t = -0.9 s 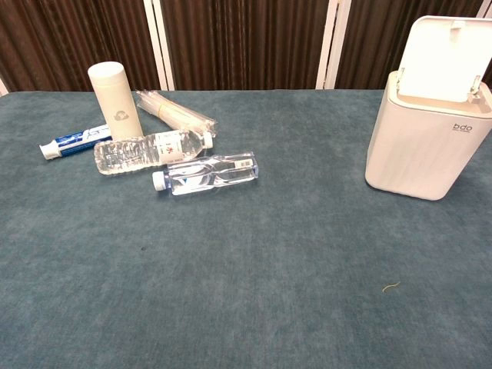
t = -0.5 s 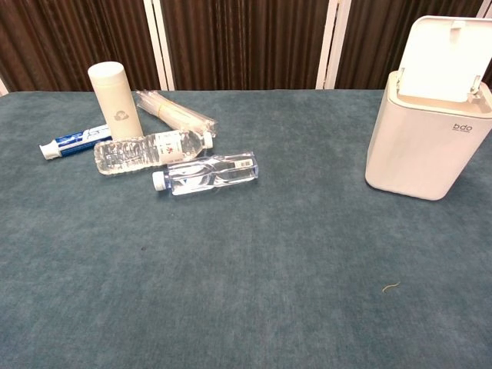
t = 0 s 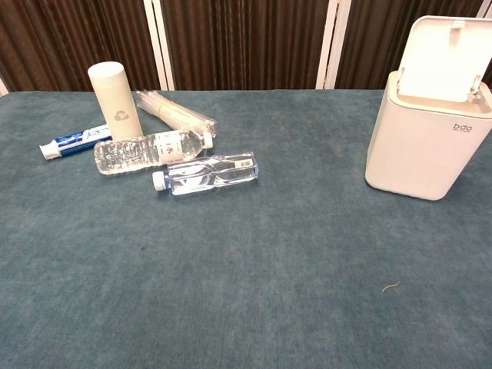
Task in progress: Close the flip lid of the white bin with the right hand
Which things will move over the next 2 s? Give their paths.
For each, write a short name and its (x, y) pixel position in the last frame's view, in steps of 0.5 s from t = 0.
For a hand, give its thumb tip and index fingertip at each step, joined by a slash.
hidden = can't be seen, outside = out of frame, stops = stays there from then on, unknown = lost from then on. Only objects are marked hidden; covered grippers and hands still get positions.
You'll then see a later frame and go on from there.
white bin flip lid: (445, 59) (445, 59) (446, 65) (444, 80) (441, 92)
right hand: outside (490, 32)/(475, 22) (490, 44)/(465, 32) (490, 81)/(456, 71) (490, 111)/(450, 103)

